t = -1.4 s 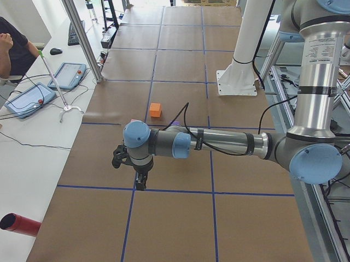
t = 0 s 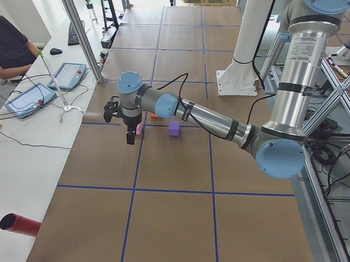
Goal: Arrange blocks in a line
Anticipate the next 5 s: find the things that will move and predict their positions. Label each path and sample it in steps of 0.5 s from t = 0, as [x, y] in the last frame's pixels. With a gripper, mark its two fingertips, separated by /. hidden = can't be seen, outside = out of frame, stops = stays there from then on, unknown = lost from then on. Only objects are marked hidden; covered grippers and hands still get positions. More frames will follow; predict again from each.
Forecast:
orange block: [155, 110] [155, 110] [155, 110] [155, 110] [155, 110] [155, 110] [155, 110] [155, 110] [155, 108] [155, 107] [152, 100]
black robot gripper: [130, 144]/[132, 139] [139, 125]/[141, 121] [148, 107]/[150, 103] [152, 105]/[153, 101] [153, 110]/[154, 106] [153, 113]/[154, 108] [153, 114]/[154, 109] [153, 114]/[154, 110] [153, 112]/[154, 108] [153, 110]/[154, 105] [150, 103]/[151, 98]

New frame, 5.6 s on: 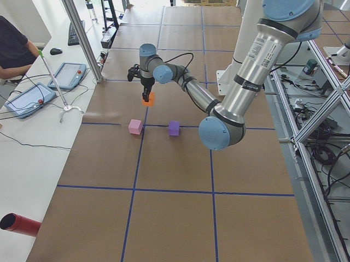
orange block: [148, 99] [148, 107] [147, 115] [147, 122] [148, 124] [149, 126] [150, 126] [151, 127] stops
black robot gripper: [146, 102]/[147, 97] [145, 110]/[146, 105] [144, 118]/[145, 113] [143, 125]/[144, 120] [144, 127]/[145, 122] [145, 130]/[146, 125] [146, 129]/[147, 124] [147, 130]/[149, 125] [149, 130]/[150, 126] [149, 128]/[150, 123] [148, 126]/[149, 121]

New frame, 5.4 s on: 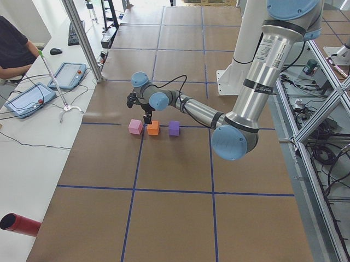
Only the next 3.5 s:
black robot gripper: [148, 124]/[149, 119] [141, 147]/[143, 142] [134, 171]/[136, 165] [130, 194]/[132, 187] stops

